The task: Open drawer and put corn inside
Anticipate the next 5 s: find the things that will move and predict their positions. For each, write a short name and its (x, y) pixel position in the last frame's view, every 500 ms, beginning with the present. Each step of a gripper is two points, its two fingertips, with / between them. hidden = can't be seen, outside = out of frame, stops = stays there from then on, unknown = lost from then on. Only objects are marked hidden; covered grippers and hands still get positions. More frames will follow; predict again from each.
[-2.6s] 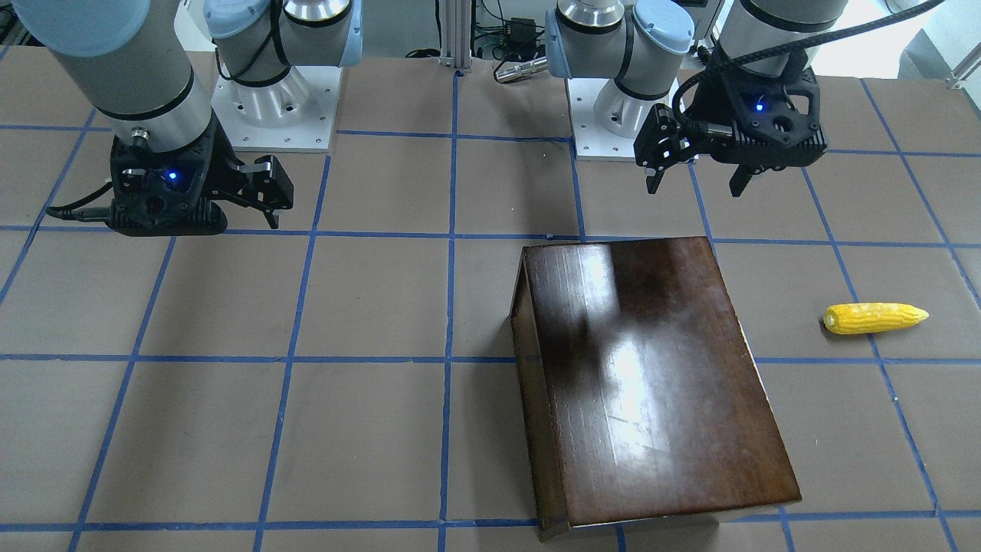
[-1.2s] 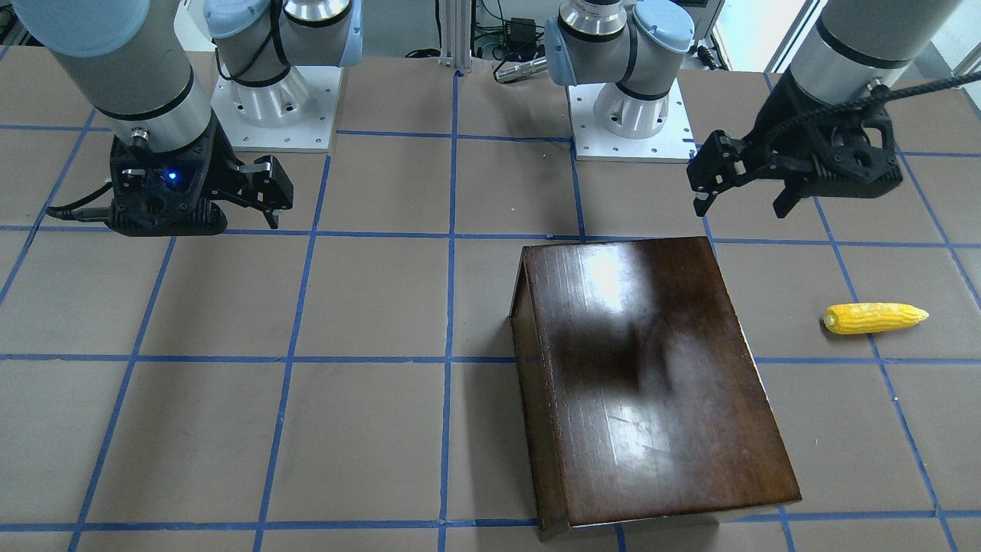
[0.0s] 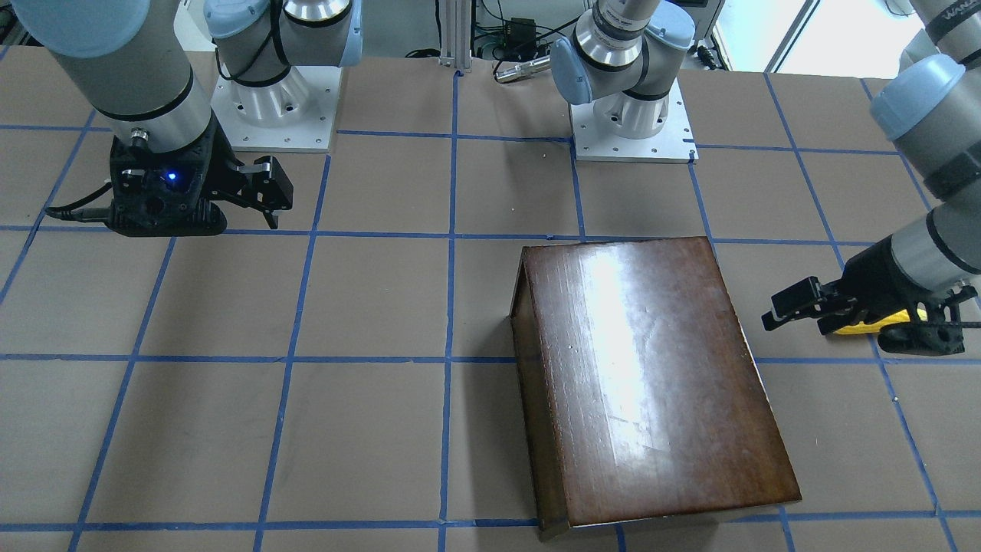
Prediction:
robot's left gripper: (816, 327)/(764, 323) (802, 345)/(756, 348) (791, 357)/(745, 353) (788, 360)/(742, 355) (779, 364)/(736, 359) (777, 366)/(734, 361) (773, 367)/(731, 362) (774, 368)/(732, 363) (783, 367)/(739, 362) (795, 366)/(748, 363) (802, 366)/(755, 363)

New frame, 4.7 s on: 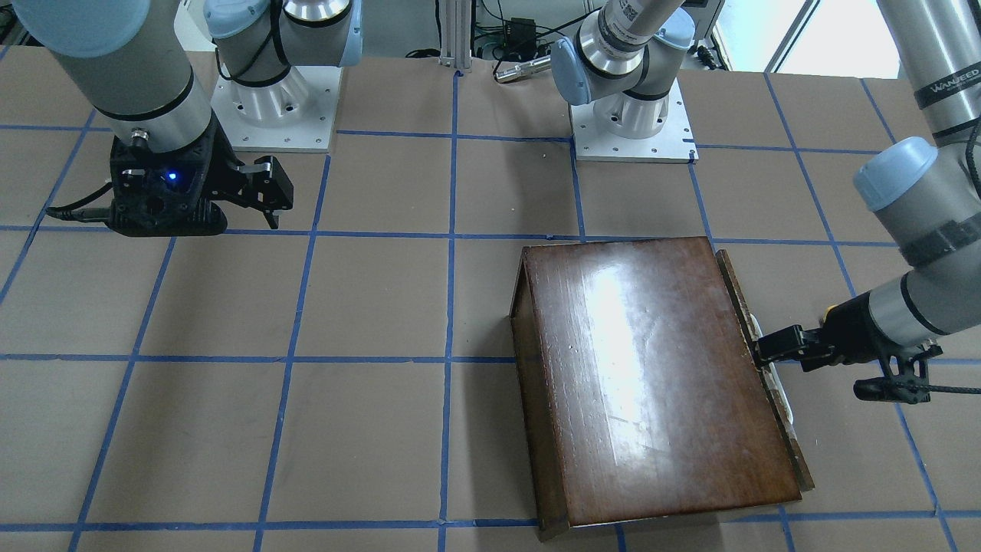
wooden drawer: (673, 368) (682, 368) (692, 368) (703, 368) (713, 368) (722, 368) (728, 368) (729, 368) (730, 368) (737, 368) (745, 368)
robot's left gripper: (797, 366)/(750, 363) (806, 366)/(759, 363) (817, 363)/(772, 362) (824, 361)/(779, 361) (837, 357)/(793, 357) (848, 353)/(805, 355) (853, 352)/(810, 354) (855, 352)/(812, 353) (857, 353)/(814, 354) (869, 348)/(827, 350) (877, 343)/(834, 344)

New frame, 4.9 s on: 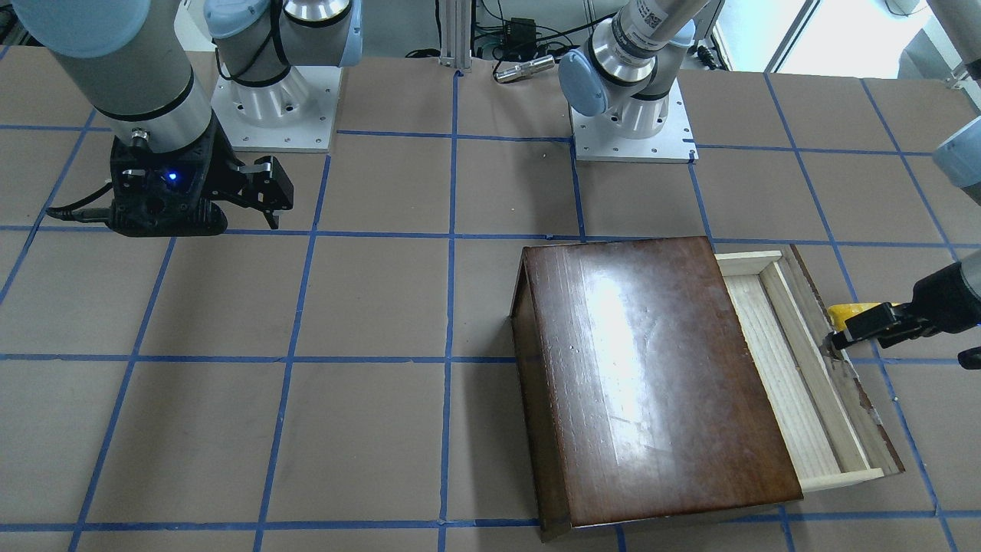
robot's left gripper: (875, 344)/(833, 345) (919, 320)/(865, 307) (926, 296)/(878, 262) (914, 310)/(875, 267) (889, 322)/(860, 277) (881, 333)/(856, 288) (876, 339)/(853, 294) (871, 344)/(848, 299) (862, 339)/(848, 312) (861, 333)/(854, 320) (864, 334)/(857, 321)

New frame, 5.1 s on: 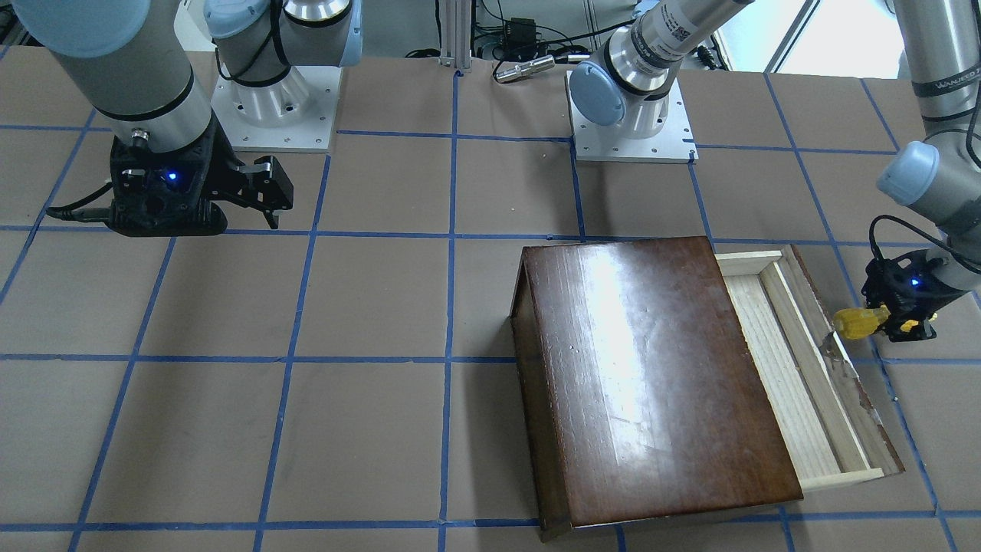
yellow corn cob: (883, 320) (905, 310) (930, 300) (935, 300) (900, 311) (854, 326) (826, 337) (815, 344) (806, 354) (798, 366) (795, 370)
robot's left gripper: (865, 334)/(858, 321) (888, 330)/(880, 317) (924, 315)/(911, 302) (934, 314)/(915, 303) (893, 328)/(872, 322) (848, 344)/(830, 344) (819, 357)/(803, 360) (807, 363)/(792, 366) (813, 370)/(795, 372) (837, 367)/(789, 373) (849, 356)/(798, 361)

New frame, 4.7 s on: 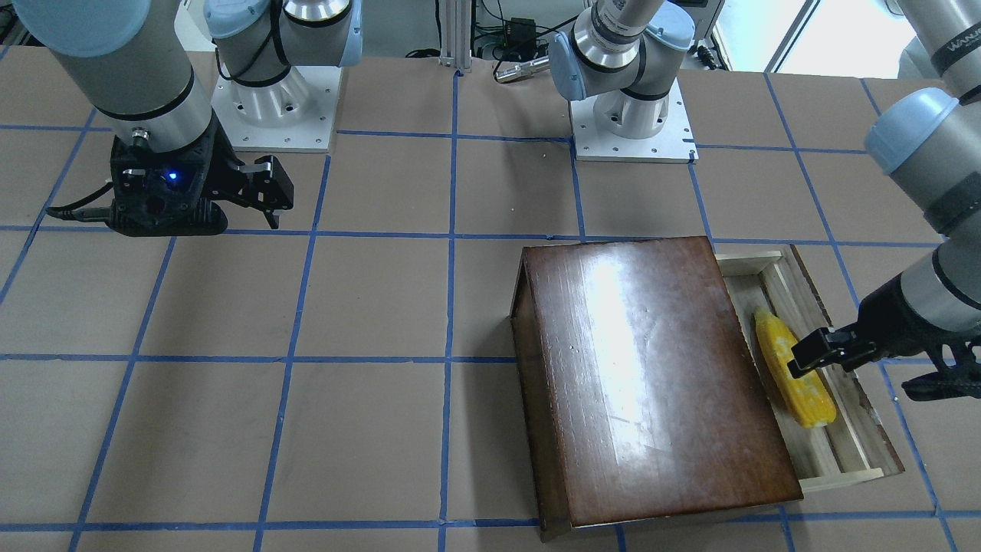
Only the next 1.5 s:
robot's left gripper: (840, 365)/(792, 371) (851, 344)/(798, 349) (794, 272)/(717, 274) (722, 206)/(643, 200)

